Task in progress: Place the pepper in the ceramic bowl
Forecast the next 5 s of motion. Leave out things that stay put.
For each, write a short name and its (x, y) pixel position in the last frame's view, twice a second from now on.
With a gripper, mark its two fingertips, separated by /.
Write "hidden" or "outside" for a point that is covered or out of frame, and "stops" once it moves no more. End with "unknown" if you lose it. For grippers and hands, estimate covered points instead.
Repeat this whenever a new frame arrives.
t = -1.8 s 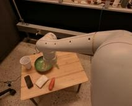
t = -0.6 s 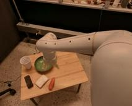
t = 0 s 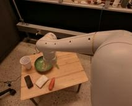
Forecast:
red pepper: (52, 84) (52, 84) (52, 84) (52, 84) (52, 84) (52, 84) (52, 84) (52, 84) (52, 84) (49, 84) (47, 80)
robot's right gripper: (46, 70)/(59, 69) (46, 70)/(59, 69) (47, 79)/(60, 77) (46, 84)/(58, 81) (45, 87)/(57, 84) (45, 89)/(56, 85) (46, 89)/(57, 85) (47, 88)/(57, 84) (48, 86)/(56, 83) (49, 83)/(50, 83) (47, 79)/(47, 78)

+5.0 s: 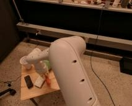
red pepper: (47, 80) (44, 73) (40, 66) hidden hidden hidden hidden hidden hidden hidden hidden
robot's right gripper: (47, 79)/(47, 78) (43, 68)/(44, 68) (39, 63)/(40, 63) (38, 63)/(39, 62) (40, 67)/(41, 66) (41, 65)/(42, 64) (42, 63)/(43, 63) (42, 64)/(43, 64) (43, 66)/(44, 66) (42, 69)/(47, 65) (38, 68)/(48, 62)

